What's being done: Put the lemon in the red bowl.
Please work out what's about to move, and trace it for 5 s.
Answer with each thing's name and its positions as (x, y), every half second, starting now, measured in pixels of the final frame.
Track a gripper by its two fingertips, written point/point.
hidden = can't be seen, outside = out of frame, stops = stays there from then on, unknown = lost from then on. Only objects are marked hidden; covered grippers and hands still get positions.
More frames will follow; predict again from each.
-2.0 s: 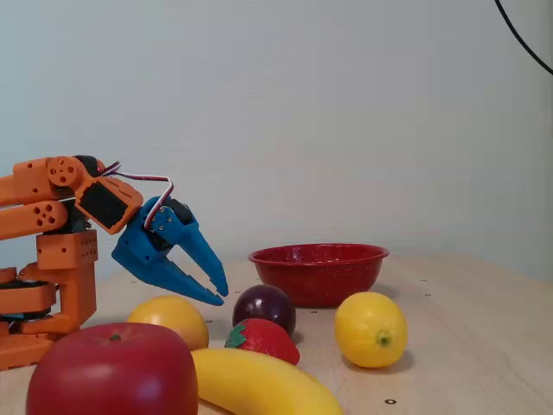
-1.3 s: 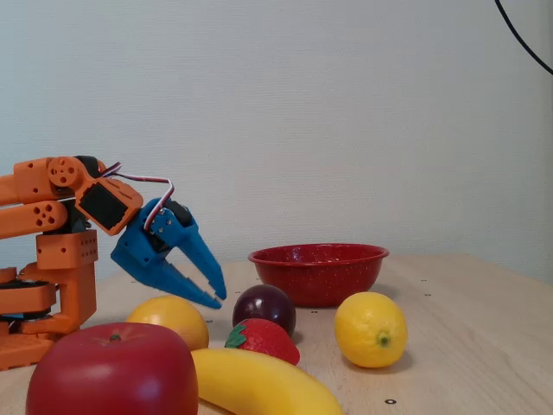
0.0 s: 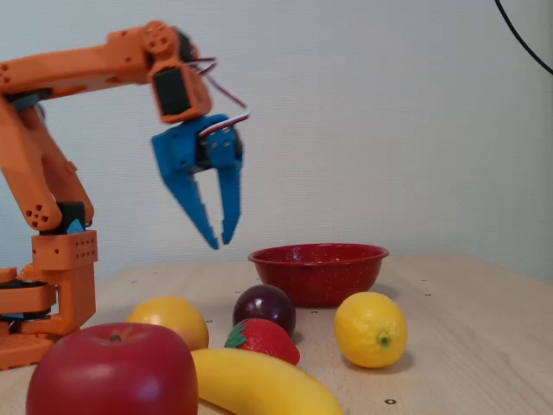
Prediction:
blue gripper: (217, 248)/(226, 244) (260, 241)/(282, 239) (284, 277)/(378, 249) (309, 313)/(441, 257) (316, 339)/(464, 277) (322, 351)/(464, 293) (321, 342)/(463, 283) (325, 351)/(467, 291) (327, 366)/(474, 305) (327, 366)/(473, 305) (327, 366)/(465, 317)

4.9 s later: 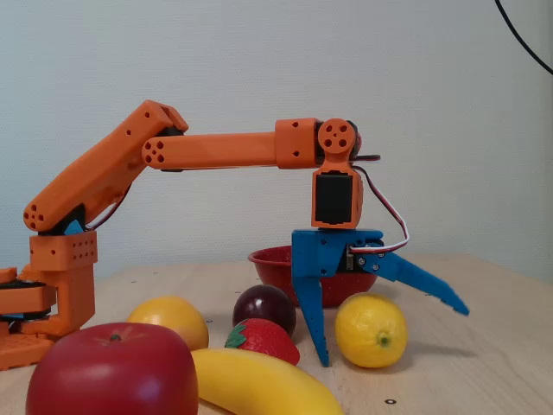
yellow lemon: (371, 329) (370, 329) (363, 329) (359, 329) (343, 285) (313, 195) (290, 163) (293, 193) (305, 233) (326, 272) (320, 274)
blue gripper: (327, 366)/(467, 314) (327, 366)/(451, 334) (328, 365)/(424, 354) (323, 358)/(413, 352) (309, 311)/(392, 302) (286, 222)/(360, 203) (276, 191)/(325, 161) (289, 220)/(320, 184) (299, 257)/(328, 220) (304, 251)/(329, 217) (303, 218)/(308, 210)

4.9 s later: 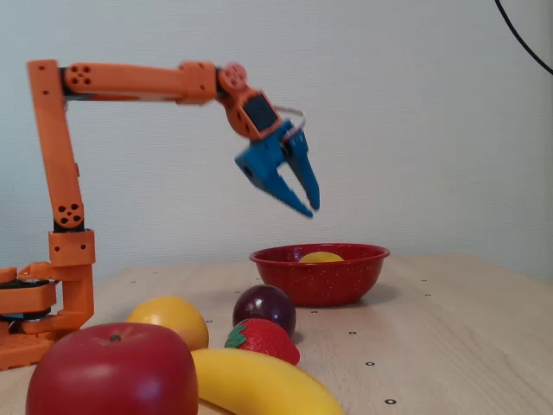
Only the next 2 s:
yellow lemon: (321, 274) (318, 275) (319, 275) (330, 275) (340, 276)
blue gripper: (312, 216)/(317, 209) (279, 222)/(284, 214) (257, 245)/(261, 236) (250, 274)/(254, 265) (245, 275)/(247, 265)

